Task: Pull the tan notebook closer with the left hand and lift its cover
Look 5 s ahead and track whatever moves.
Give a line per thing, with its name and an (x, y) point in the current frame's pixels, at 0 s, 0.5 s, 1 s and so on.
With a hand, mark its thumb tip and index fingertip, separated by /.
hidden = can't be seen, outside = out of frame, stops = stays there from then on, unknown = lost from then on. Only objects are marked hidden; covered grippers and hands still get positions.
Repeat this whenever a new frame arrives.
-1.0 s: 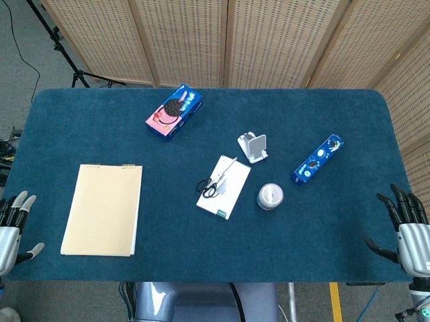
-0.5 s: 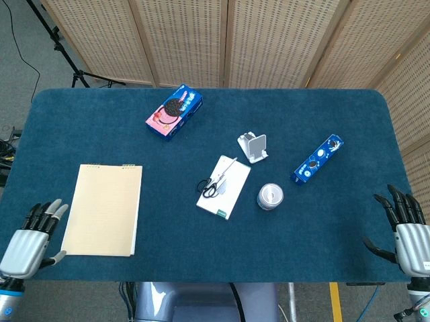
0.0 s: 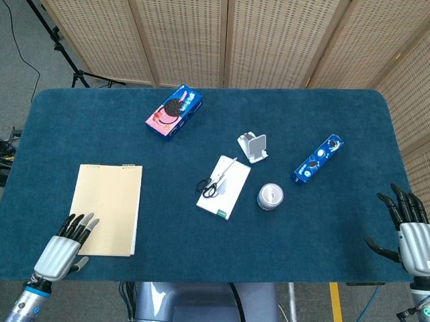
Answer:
tan notebook: (104, 210) (104, 210) (104, 210) (104, 210) (104, 209) (106, 207) (106, 206) (106, 206) (106, 208) (106, 216) (104, 234)
left robot hand: (87, 258)/(99, 220) (80, 259)/(91, 222) (79, 258)/(89, 221) (79, 255)/(89, 219) (78, 253)/(89, 220) (78, 250)/(88, 226) (77, 248)/(87, 232) (77, 247)/(86, 235) (77, 248)/(87, 237) (77, 257)/(88, 247) (75, 277)/(87, 267)

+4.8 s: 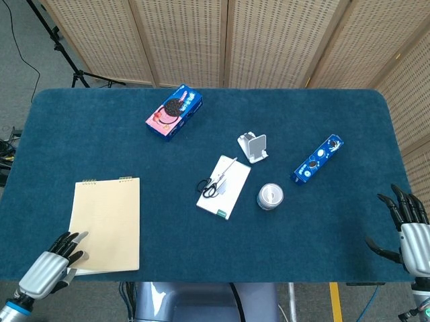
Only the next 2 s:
tan notebook: (104, 227) (104, 246) (106, 255) (108, 258) (105, 250)
left robot hand: (76, 269)/(87, 258) (74, 289)/(87, 279) (75, 302)/(91, 291) (77, 269)/(93, 261) (66, 204)/(73, 211)

